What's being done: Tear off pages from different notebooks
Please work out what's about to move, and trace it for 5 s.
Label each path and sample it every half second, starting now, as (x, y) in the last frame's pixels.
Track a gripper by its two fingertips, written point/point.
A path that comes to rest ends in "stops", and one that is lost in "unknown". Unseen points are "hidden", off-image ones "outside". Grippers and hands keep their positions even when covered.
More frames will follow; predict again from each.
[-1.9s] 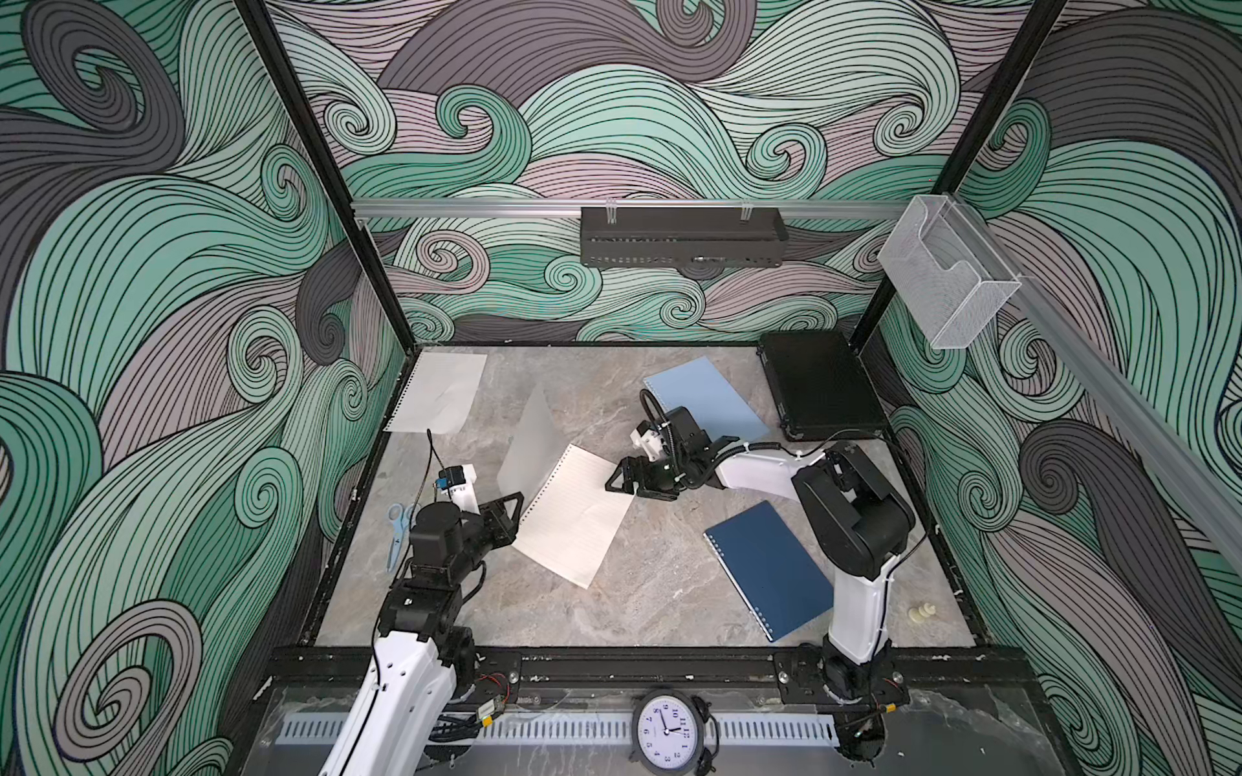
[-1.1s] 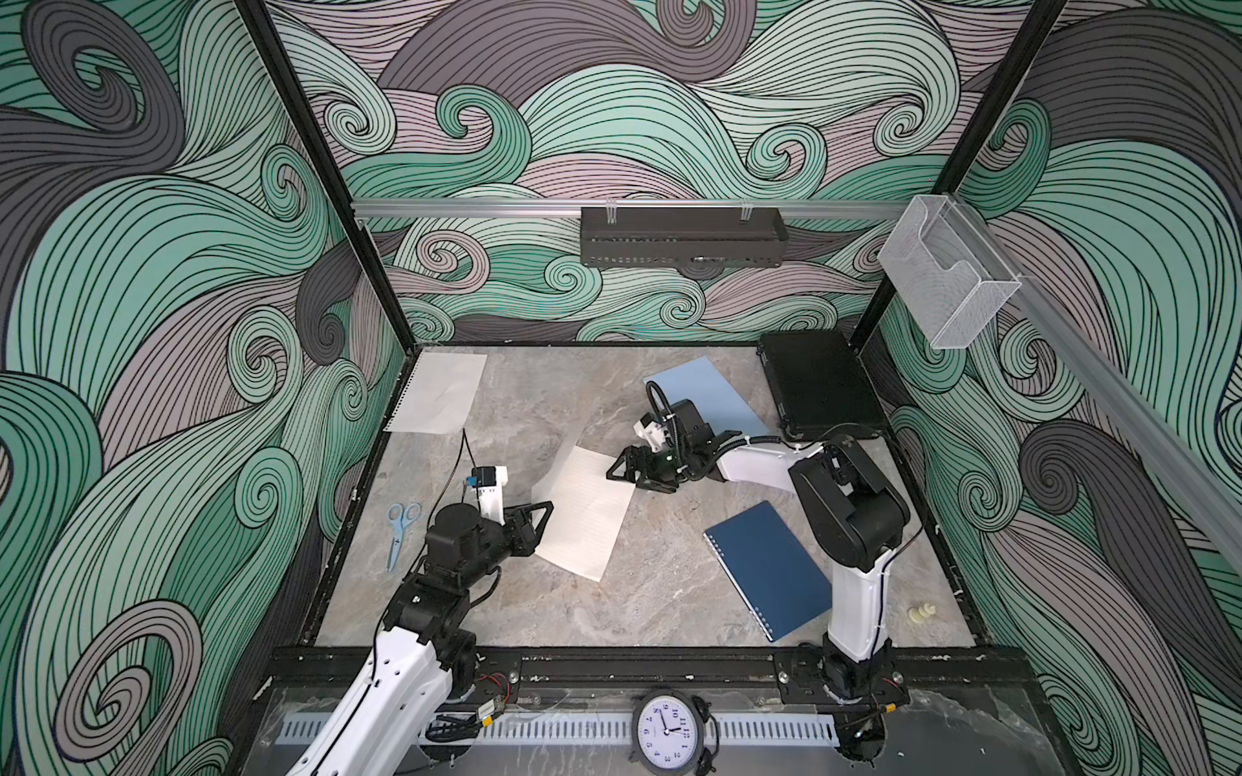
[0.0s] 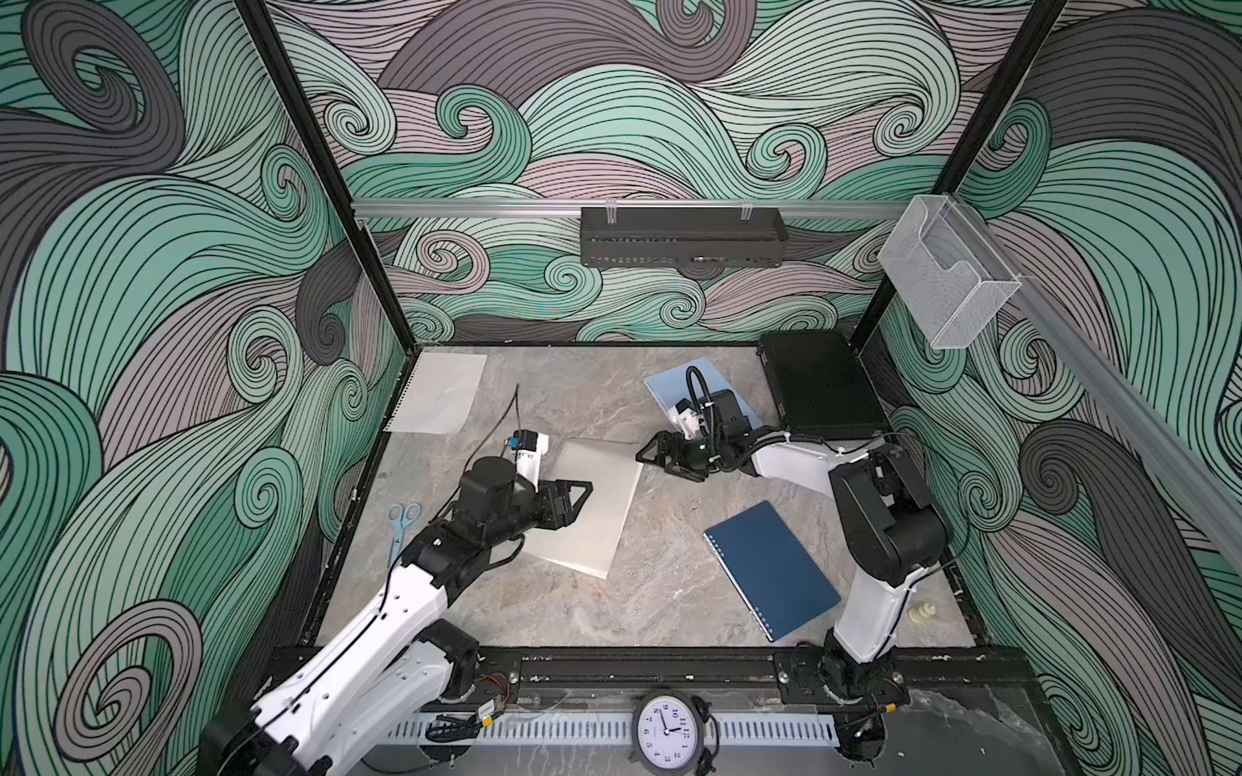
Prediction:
cream spiral notebook with translucent cover: (582, 508) (580, 514) (580, 514) (573, 513) (549, 512) (514, 518) (487, 522) stops
robot's left gripper: (567, 487)/(591, 488) (597, 474)/(626, 475) (616, 489)/(644, 498) (605, 494)/(628, 501) (580, 498)/(604, 500) (546, 508)/(570, 508) (518, 514)/(541, 509) (533, 495)/(559, 492) (647, 510)/(674, 514) (726, 560)/(753, 568) (728, 566)/(754, 573)
robot's right gripper: (637, 457)/(664, 469) (665, 457)/(693, 467) (670, 461)/(700, 471) (674, 463)/(704, 473) (673, 462)/(704, 473) (673, 461)/(702, 472) (672, 459)/(701, 470) (696, 476)/(735, 482) (759, 498)/(802, 518) stops

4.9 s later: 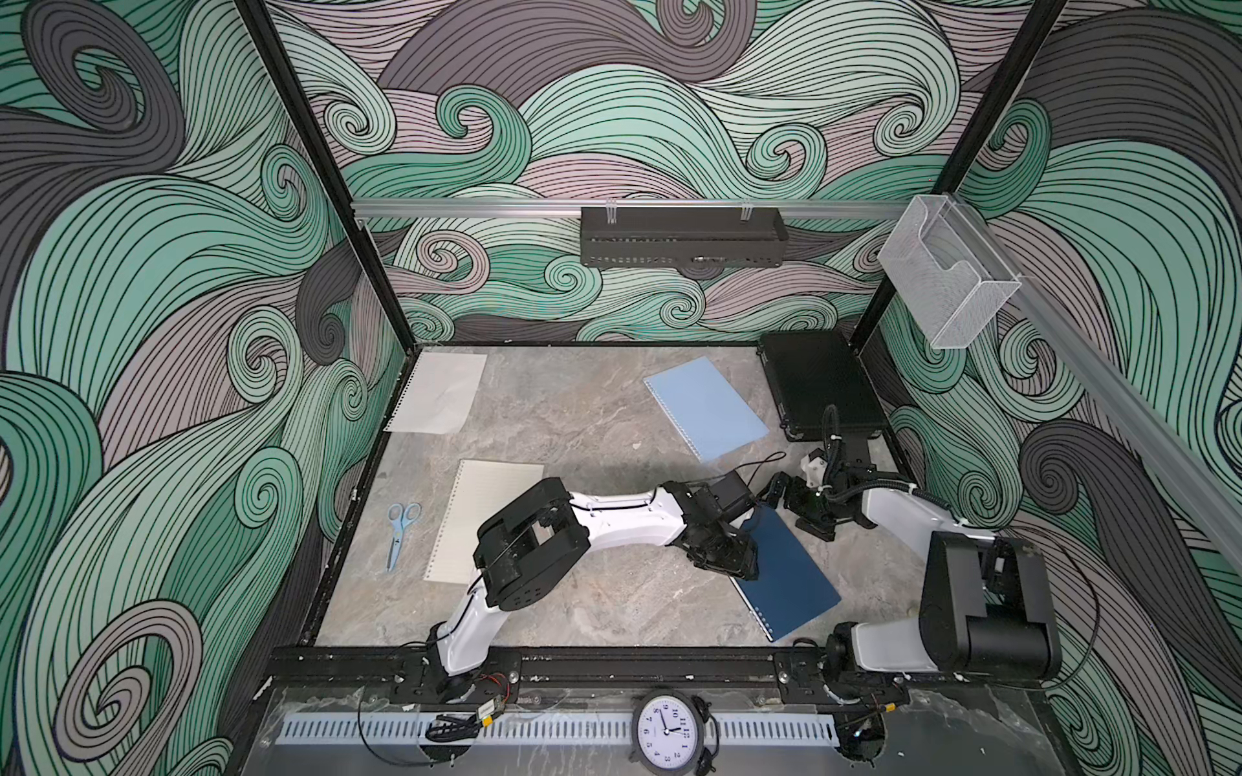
dark blue spiral notebook: (770, 570) (762, 571) (756, 572) (757, 572) (761, 568) (731, 547) (692, 523) (690, 521) (690, 518) stops
robot's left gripper: (730, 568)/(756, 575) (705, 542)/(730, 545) (680, 518)/(705, 519) (693, 578)/(721, 584) (715, 575)/(743, 579) (692, 531)/(717, 529) (639, 502)/(663, 499) (643, 523)/(668, 523) (650, 530)/(675, 530) (658, 528)/(682, 527) (628, 515)/(652, 512)
robot's right gripper: (758, 499)/(795, 523) (750, 497)/(785, 521) (729, 497)/(764, 516) (741, 498)/(780, 516) (741, 506)/(780, 524) (722, 503)/(759, 519) (687, 480)/(722, 492) (691, 503)/(725, 512) (686, 500)/(720, 506) (693, 502)/(711, 506) (676, 500)/(701, 504)

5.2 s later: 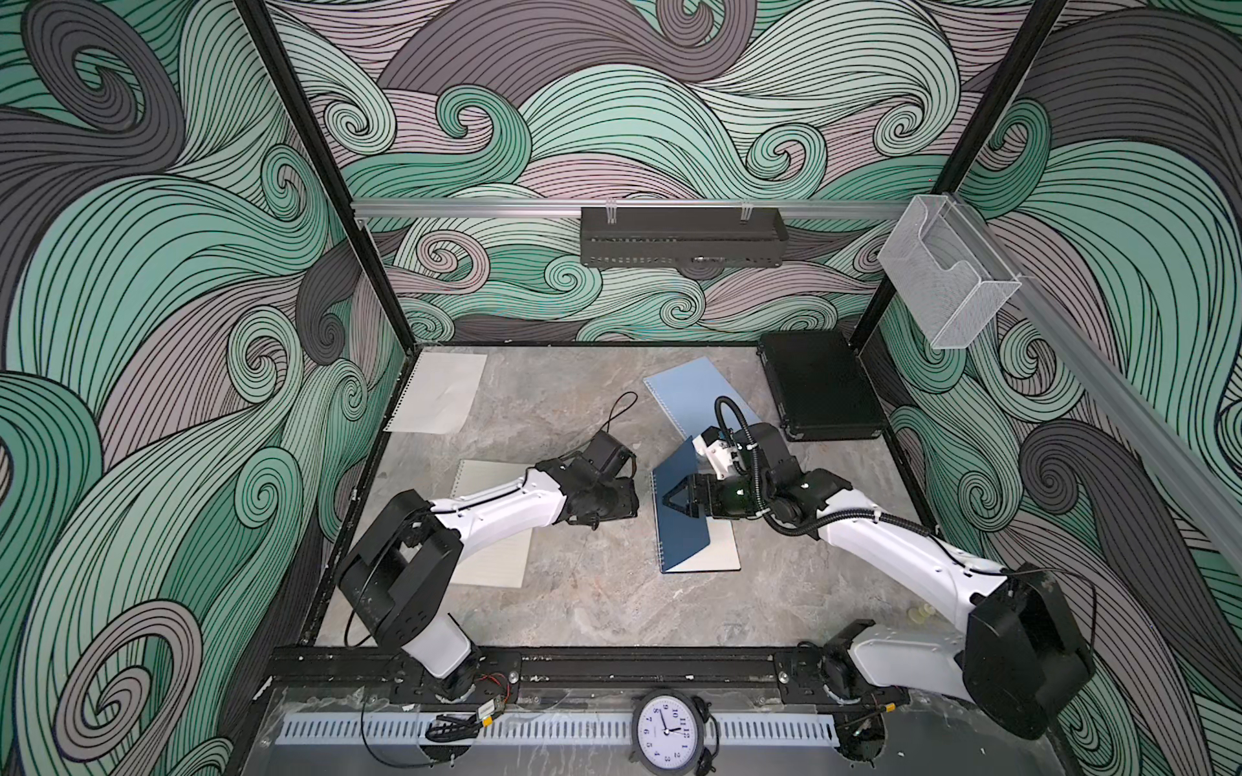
dark blue spiral notebook: (693, 510) (682, 512) (672, 514) (668, 517) stops
robot's left gripper: (613, 509)/(638, 505) (593, 517)/(619, 513) (576, 520)/(602, 516) (560, 517)/(585, 512) (552, 518)/(578, 513) (555, 519)/(581, 514) (558, 519)/(583, 514) (563, 520)/(588, 516) (627, 499)/(660, 503) (676, 510)/(722, 525) (688, 528)/(725, 549)
robot's right gripper: (663, 501)/(690, 504) (617, 504)/(646, 501) (629, 497)/(663, 491) (669, 502)/(702, 503) (694, 505)/(725, 510) (701, 509)/(730, 514) (701, 510)/(731, 514) (697, 511)/(725, 515) (719, 499)/(748, 508) (744, 500)/(773, 515) (745, 498)/(773, 514)

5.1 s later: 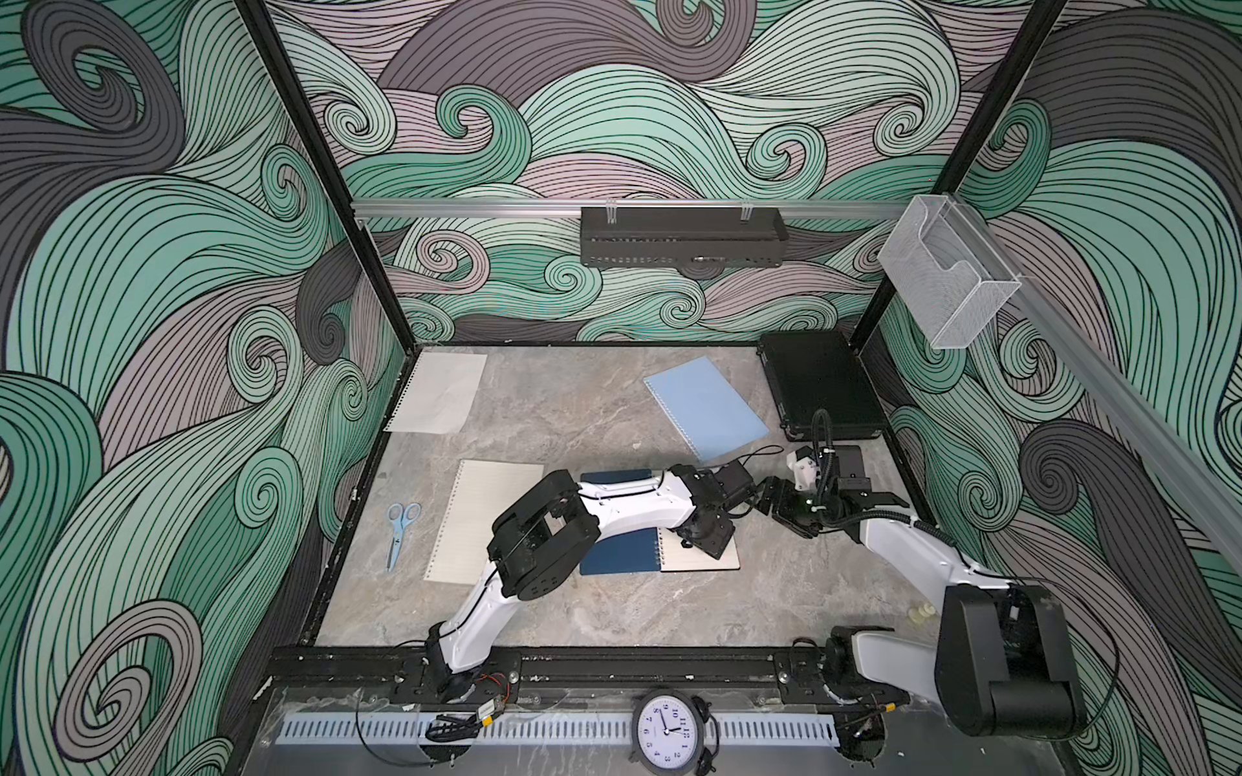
robot's left gripper: (689, 530)/(718, 547) (686, 534)/(700, 543) (685, 537)/(686, 538) (678, 529)/(691, 537) (679, 504)/(707, 521) (675, 512)/(713, 539) (677, 518)/(714, 549) (686, 532)/(710, 554) (694, 542)/(699, 547) stops
robot's right gripper: (745, 498)/(772, 514) (737, 502)/(762, 519) (717, 503)/(740, 520) (708, 520)/(728, 537) (733, 494)/(752, 514) (745, 490)/(761, 512) (744, 488)/(760, 510) (739, 498)/(755, 520) (722, 500)/(739, 519) stops

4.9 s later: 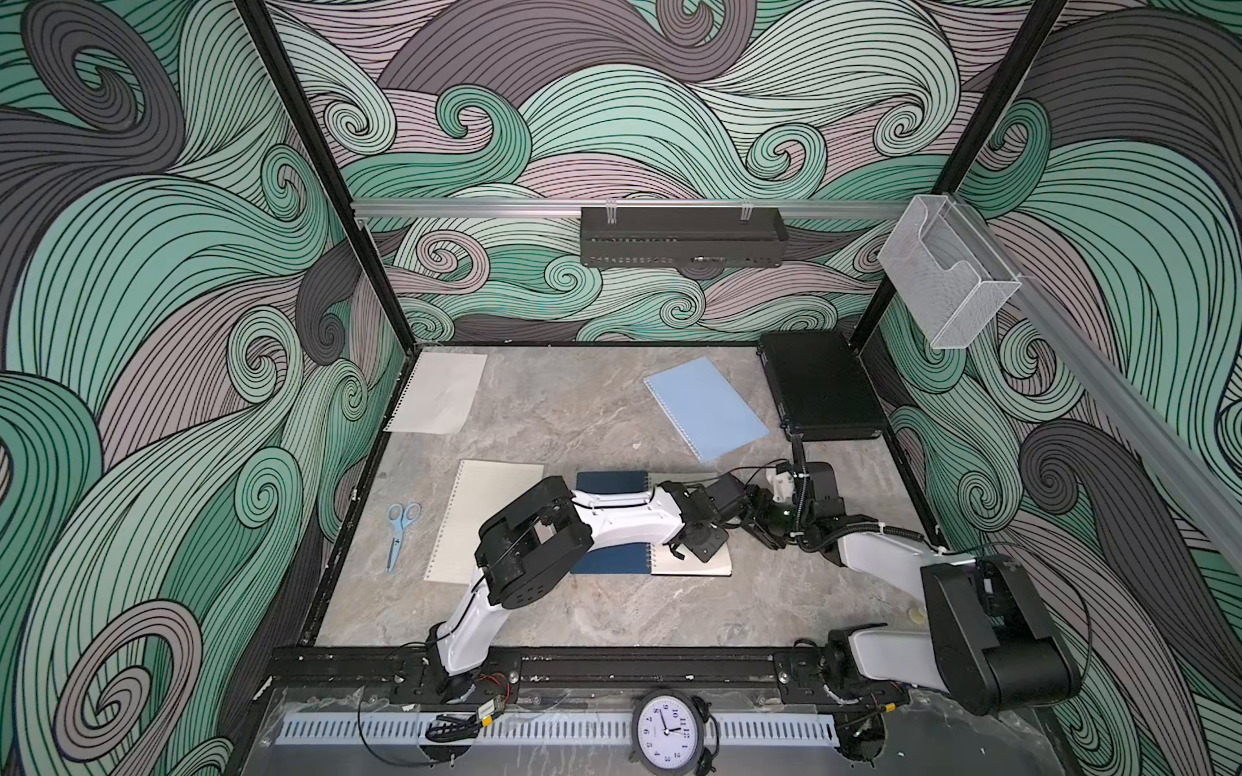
dark blue spiral notebook: (652, 524) (654, 524) (656, 524) (658, 524) (665, 518) (674, 511) (678, 508) (679, 506) (679, 514) (668, 526) (664, 526)
robot's left gripper: (696, 542)/(696, 542) (699, 542)/(699, 542) (701, 542)/(701, 542) (702, 542)/(702, 542) (705, 541)/(705, 542) (712, 540)/(712, 540) (713, 540)/(714, 540) (716, 541)/(716, 541) (719, 543)/(720, 543) (696, 539)/(708, 545) (648, 523)/(663, 529)
robot's right gripper: (718, 504)/(738, 524) (715, 518)/(733, 534) (717, 520)/(733, 532) (719, 522)/(733, 532) (719, 534)/(735, 546) (718, 545)/(733, 554) (715, 537)/(734, 555) (723, 539)/(736, 554) stops

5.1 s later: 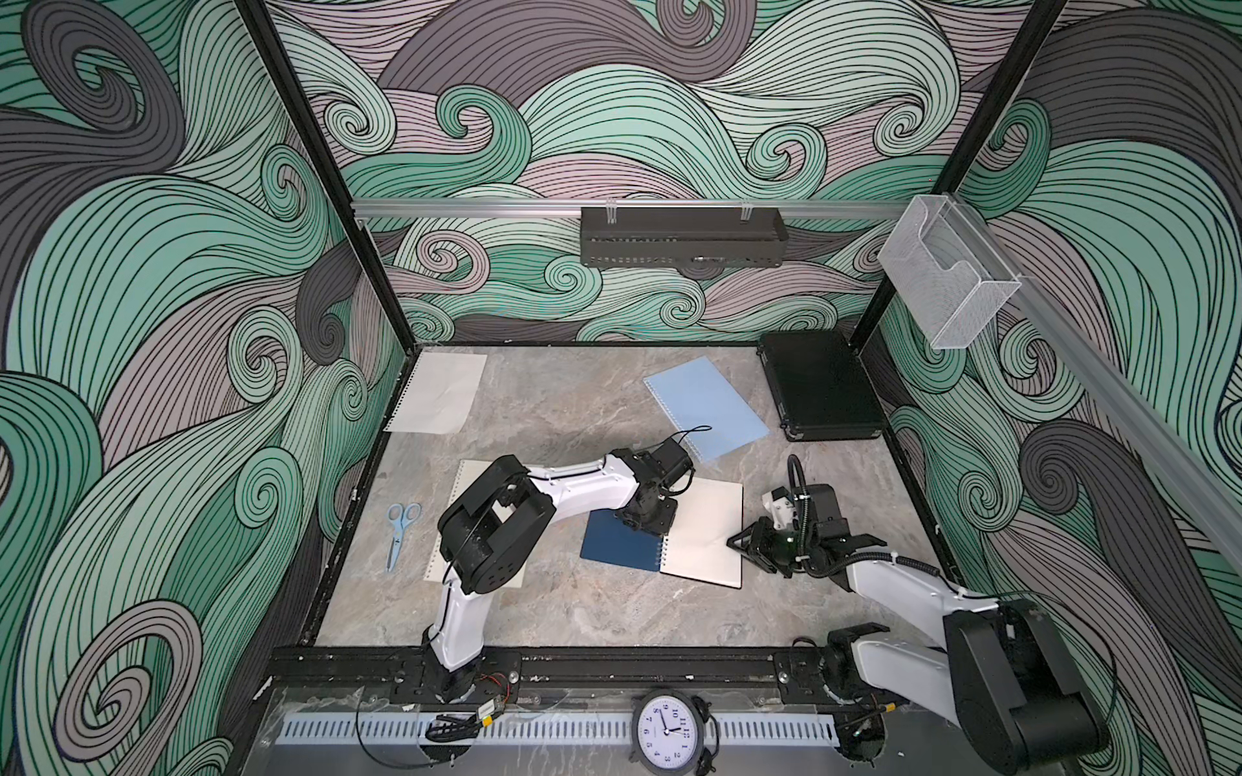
robot's left gripper: (647, 523)/(663, 529) (646, 526)/(661, 530) (640, 528)/(655, 531) (631, 532)/(645, 533) (629, 539)/(643, 540) (625, 535)/(640, 537) (632, 501)/(649, 503) (638, 477)/(656, 480) (660, 467)/(678, 469) (654, 474)/(671, 476) (634, 492)/(651, 492)
robot's right gripper: (728, 543)/(735, 549) (722, 528)/(731, 535) (712, 499)/(720, 505) (704, 484)/(710, 487) (699, 490)/(700, 490) (704, 491)/(705, 491) (705, 491)/(713, 492) (709, 491)/(710, 492) (709, 491)/(710, 491) (704, 492)/(705, 492) (695, 492)/(702, 492)

